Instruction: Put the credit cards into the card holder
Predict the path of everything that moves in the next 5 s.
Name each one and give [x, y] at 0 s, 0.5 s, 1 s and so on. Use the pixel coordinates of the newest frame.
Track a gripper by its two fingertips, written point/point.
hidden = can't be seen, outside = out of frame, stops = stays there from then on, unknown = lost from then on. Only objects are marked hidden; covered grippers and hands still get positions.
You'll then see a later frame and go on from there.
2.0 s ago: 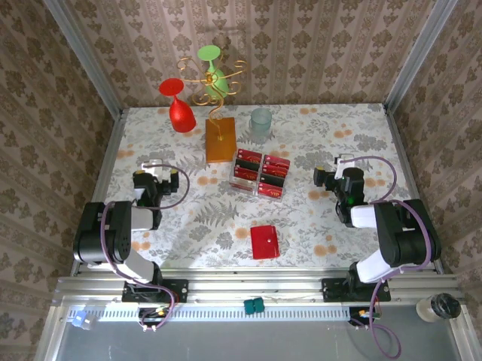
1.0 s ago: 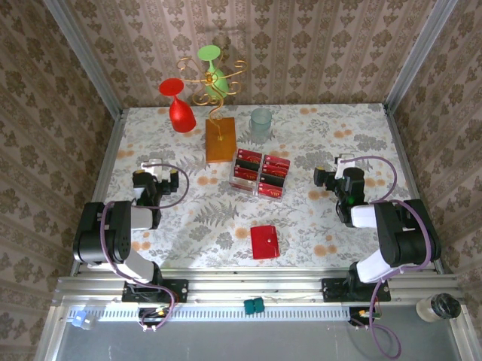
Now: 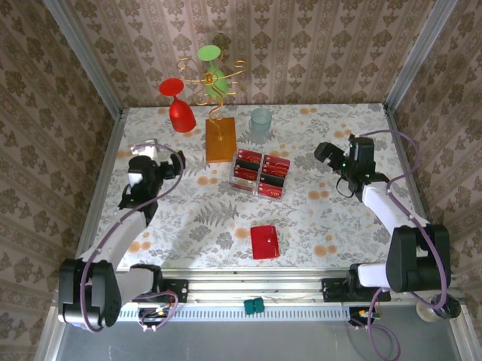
clear card display stand: [260, 174] [260, 174] [260, 174] [261, 173] [270, 172] [277, 170] stops
robot's left gripper: [150, 156]/[177, 152] [183, 182]/[208, 180] [188, 176]/[214, 172] [194, 175]/[219, 173] [208, 171]/[233, 171] [218, 165]/[243, 166] [205, 168]/[231, 167] [200, 201]/[224, 195] [217, 204]/[241, 200] [220, 209]/[244, 205] [221, 209]/[245, 206]
robot's right gripper: [320, 149]/[340, 161] [282, 183]/[300, 188] [277, 203]/[299, 203] [278, 200]/[300, 199] [285, 191]/[307, 190] [296, 184]/[321, 186] [296, 182]/[321, 186] [290, 229]/[299, 233] [278, 243]/[286, 246] [275, 248]/[283, 250] [272, 250]/[280, 252]

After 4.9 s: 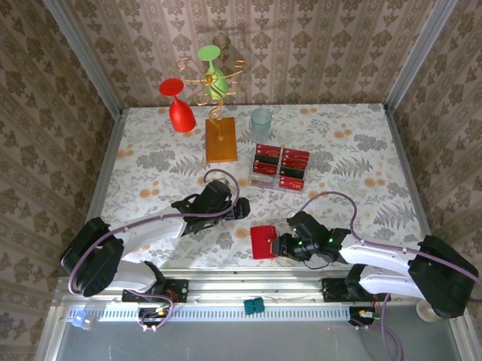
red card holder wallet: [264, 242] [262, 241] [257, 233] [248, 210] [242, 196] [241, 193] [243, 191] [245, 193] stops
robot's left gripper: [221, 209]/[245, 206] [221, 209]/[245, 206] [223, 207]/[247, 203] [219, 197]/[238, 188] [233, 185]/[245, 177] [237, 183]/[243, 178] [239, 180]/[240, 179] [241, 182]/[241, 182] [242, 183]/[243, 183] stops
robot's right gripper: [272, 250]/[281, 252] [269, 248]/[276, 250] [270, 247]/[270, 247] [260, 211]/[260, 211] [251, 203]/[252, 203] [252, 200]/[253, 201] [255, 201]/[255, 201] [265, 188]/[277, 191] [249, 196]/[265, 194] [248, 196]/[258, 195] [270, 199]/[280, 200]

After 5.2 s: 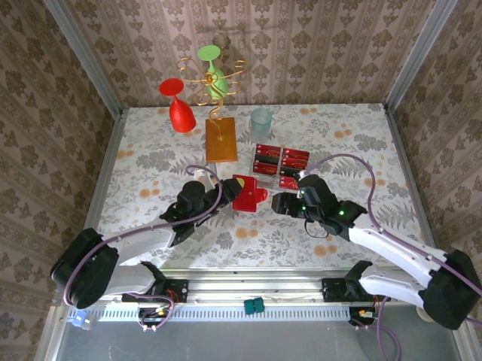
red card holder wallet: [247, 193] [250, 189] [253, 181] [254, 178] [254, 176] [254, 176] [256, 185] [262, 199] [264, 207] [263, 214] [262, 221]
robot's left gripper: [242, 182]/[243, 181] [245, 178]/[246, 177] [248, 169]/[249, 169] [250, 167]/[250, 166] [249, 163]/[249, 163] [249, 163]/[249, 162] [239, 175]/[243, 169] [233, 171]/[249, 169] [248, 186]/[268, 191] [225, 204]/[244, 209] [224, 211]/[242, 216]
robot's right gripper: [274, 201]/[289, 203] [259, 188]/[270, 191] [264, 177]/[268, 180] [264, 178]/[268, 180] [263, 173]/[265, 176] [264, 173]/[264, 173] [265, 183]/[265, 183] [270, 198]/[271, 198] [273, 201]/[274, 202] [276, 208]/[277, 208] [279, 216]/[279, 217]

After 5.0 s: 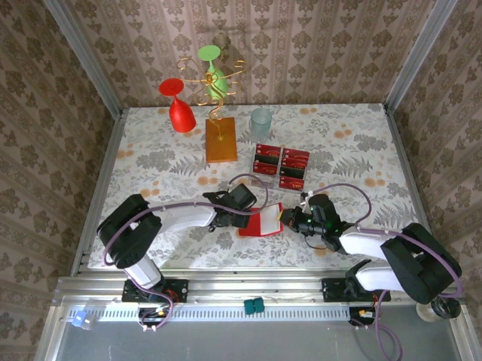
robot's left gripper: [224, 211]/[242, 216] [223, 211]/[241, 216] [224, 211]/[241, 216] [223, 211]/[241, 216] [228, 207]/[246, 213] [224, 214]/[241, 220] [223, 212]/[241, 218] [238, 204]/[257, 209] [256, 213]/[273, 213] [250, 217]/[267, 218] [247, 215]/[264, 219]
robot's right gripper: [279, 216]/[279, 217] [287, 207]/[295, 212] [280, 212]/[285, 214] [288, 216]/[291, 217] [291, 218]/[294, 219] [291, 219]/[294, 220] [291, 219]/[294, 220] [289, 216]/[291, 217] stops

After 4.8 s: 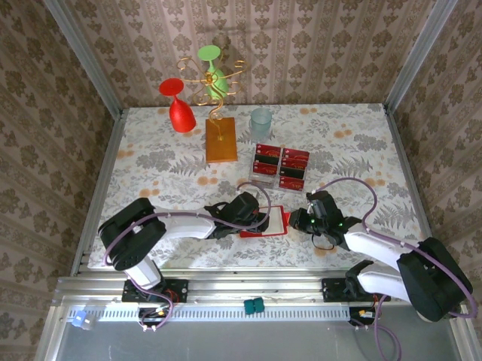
robot's right gripper: [290, 218]/[293, 219] [290, 214]/[293, 215] [292, 216]/[294, 217] [291, 216]/[293, 217] [291, 217]/[293, 218] [279, 210]/[281, 210] [274, 212]/[276, 212] [272, 211]/[273, 212] [271, 211]/[272, 212] [269, 208]/[274, 209] [266, 206]/[272, 208]

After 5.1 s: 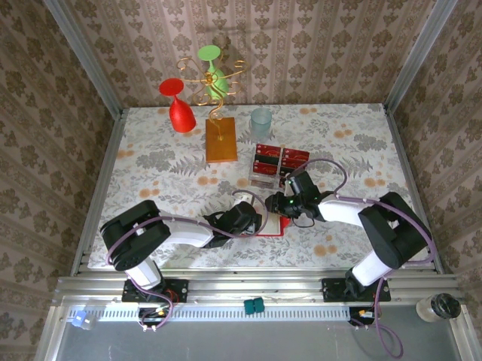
robot's left gripper: [246, 214]/[258, 217] [245, 214]/[260, 218] [228, 208]/[247, 210] [209, 206]/[227, 206] [205, 208]/[224, 208] [206, 211]/[225, 211] [208, 210]/[228, 210] [214, 210]/[234, 211] [222, 206]/[243, 209] [222, 210]/[244, 214] [222, 215]/[243, 219]
robot's right gripper: [265, 207]/[271, 209] [260, 208]/[266, 210] [249, 206]/[260, 211] [234, 208]/[247, 213] [232, 211]/[245, 217] [235, 207]/[247, 211] [244, 216]/[245, 216] [246, 212]/[247, 213] [269, 202]/[282, 204] [285, 209]/[287, 209] [294, 215]/[295, 215]

